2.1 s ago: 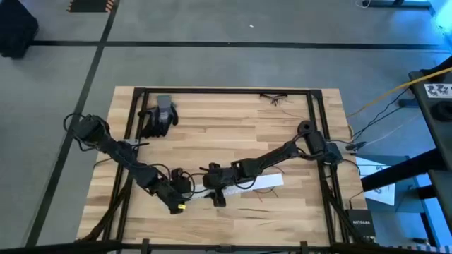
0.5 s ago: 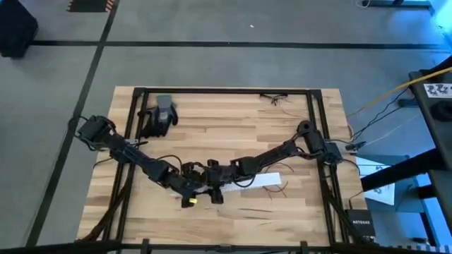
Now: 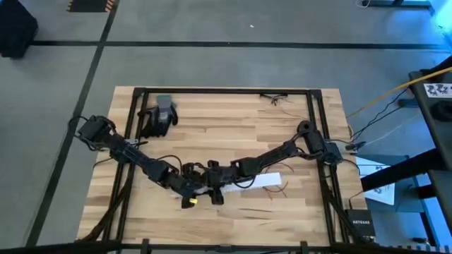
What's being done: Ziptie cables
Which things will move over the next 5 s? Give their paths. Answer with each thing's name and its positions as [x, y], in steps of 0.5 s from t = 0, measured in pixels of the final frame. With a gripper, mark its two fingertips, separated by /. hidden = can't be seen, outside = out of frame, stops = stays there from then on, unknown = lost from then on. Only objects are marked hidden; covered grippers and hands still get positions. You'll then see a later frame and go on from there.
left gripper: [200, 194]/[199, 185] [194, 195]/[194, 185] [188, 195]/[188, 185] [183, 195]/[182, 185] [179, 195]/[177, 185] [179, 194]/[175, 185] [184, 193]/[182, 182] [184, 195]/[182, 176] [185, 198]/[184, 179] stops

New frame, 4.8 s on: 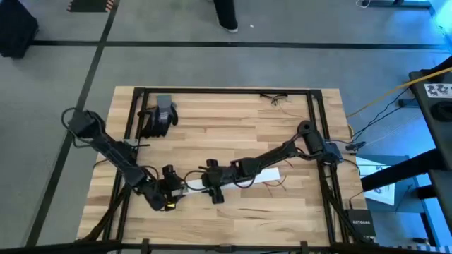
right gripper: [202, 193]/[201, 179] [200, 192]/[199, 179] [195, 194]/[194, 180] [194, 195]/[193, 181] [194, 196]/[193, 181] [194, 196]/[193, 181] [194, 196]/[193, 181] [194, 195]/[193, 181] [194, 193]/[192, 179] [192, 191]/[191, 177] [189, 193]/[189, 179]

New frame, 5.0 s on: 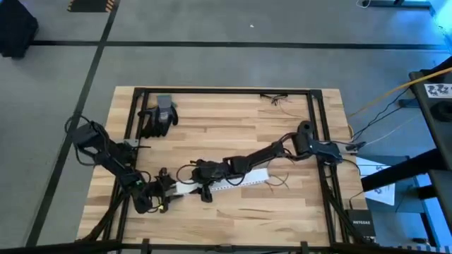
white slotted cable duct: [221, 182] [221, 183] [220, 179] [213, 164] [214, 163] [214, 162] [215, 163] [218, 165] stops
bundle of thin wires: [238, 179] [239, 181] [236, 175] [224, 153] [224, 151] [225, 151] [226, 152] [232, 159] [234, 166] stops
left gripper: [184, 195]/[178, 182] [186, 196]/[181, 182] [185, 195]/[182, 181] [179, 192]/[177, 178] [183, 187]/[180, 173] [190, 181]/[187, 171] [191, 182]/[187, 177] [189, 179]/[186, 174] [189, 169]/[189, 163] [192, 163]/[192, 161] [184, 157]/[184, 156]
right gripper: [189, 193]/[189, 179] [188, 193]/[188, 179] [190, 192]/[189, 178] [200, 180]/[195, 171] [217, 165]/[210, 156] [231, 152]/[223, 144] [240, 146]/[233, 138] [244, 159]/[241, 148] [249, 171]/[248, 159] [242, 159]/[241, 143] [251, 152]/[251, 148]

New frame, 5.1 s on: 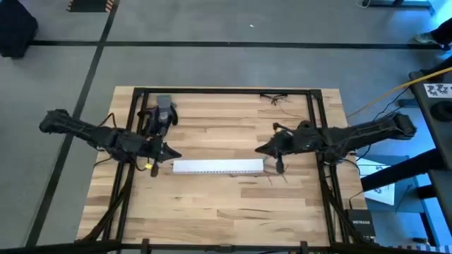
left gripper: [182, 156]/[182, 155] [177, 155]/[177, 154] [171, 149]/[170, 147] [172, 150]/[171, 149] [174, 147]/[174, 146] stops
right gripper: [254, 151]/[254, 150] [258, 156]/[258, 155] [272, 150]/[272, 149] [280, 148]/[280, 146] stops

